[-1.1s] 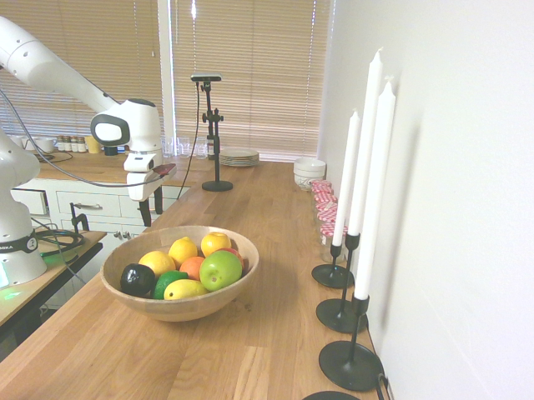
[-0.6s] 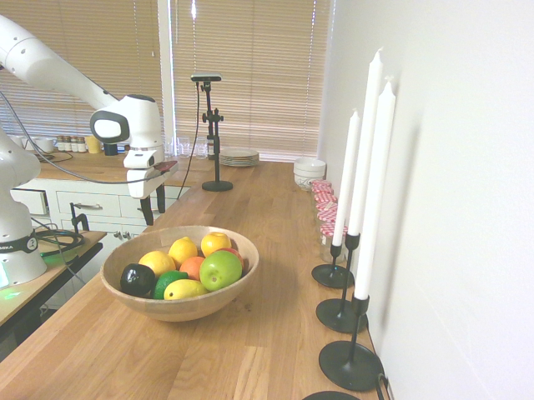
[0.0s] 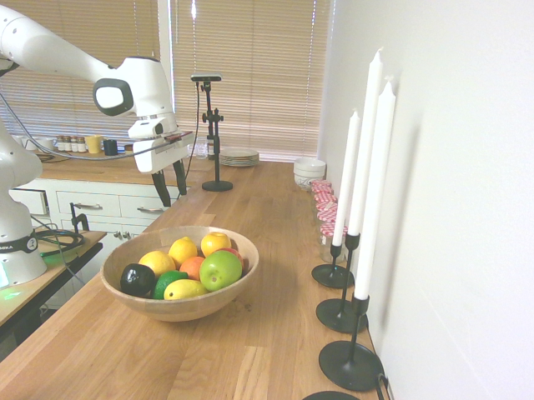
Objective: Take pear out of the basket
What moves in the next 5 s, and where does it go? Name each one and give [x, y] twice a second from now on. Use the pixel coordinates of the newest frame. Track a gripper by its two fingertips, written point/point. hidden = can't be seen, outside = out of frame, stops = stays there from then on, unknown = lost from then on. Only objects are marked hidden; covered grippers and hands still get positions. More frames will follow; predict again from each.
yellow pear: [216, 246] [216, 246] [216, 246] [211, 254] [210, 255] [210, 254] [208, 252] [206, 250] [212, 222] [220, 188] [222, 204]
dark avocado: [138, 281] [138, 281] [138, 281] [130, 274] [129, 273] stops
green lime: [170, 285] [170, 285] [170, 285] [161, 287] [159, 287] [158, 287] [155, 286] stops
red apple: [228, 262] [228, 262] [228, 262] hidden hidden hidden hidden hidden hidden [210, 262] [210, 262]
orange fruit: [195, 270] [195, 270] [195, 270] [189, 274] [188, 275] [187, 275] stops
robot gripper: [167, 206]/[184, 194] [175, 226]/[199, 212] [189, 248]/[213, 231] [198, 260]/[220, 242] [201, 264]/[222, 246] [201, 263]/[221, 245] [201, 259]/[220, 242] [201, 256]/[219, 240] [209, 226]/[222, 213] [220, 190]/[227, 180] [223, 206]/[229, 196]

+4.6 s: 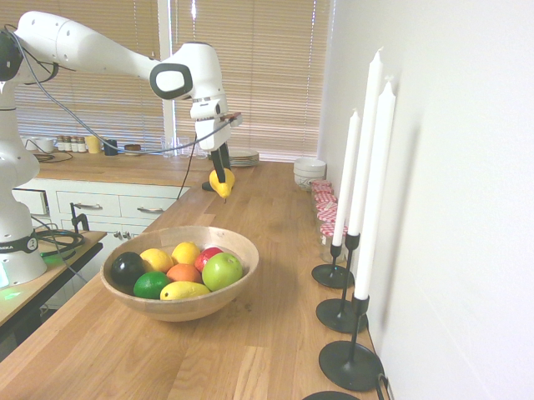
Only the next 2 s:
yellow pear: [222, 182] [223, 210] [222, 225] [220, 231] [219, 233]
robot gripper: [222, 182]/[228, 173] [223, 212]/[229, 202] [223, 227]/[228, 217] [220, 233]/[227, 223] [217, 236]/[225, 224]

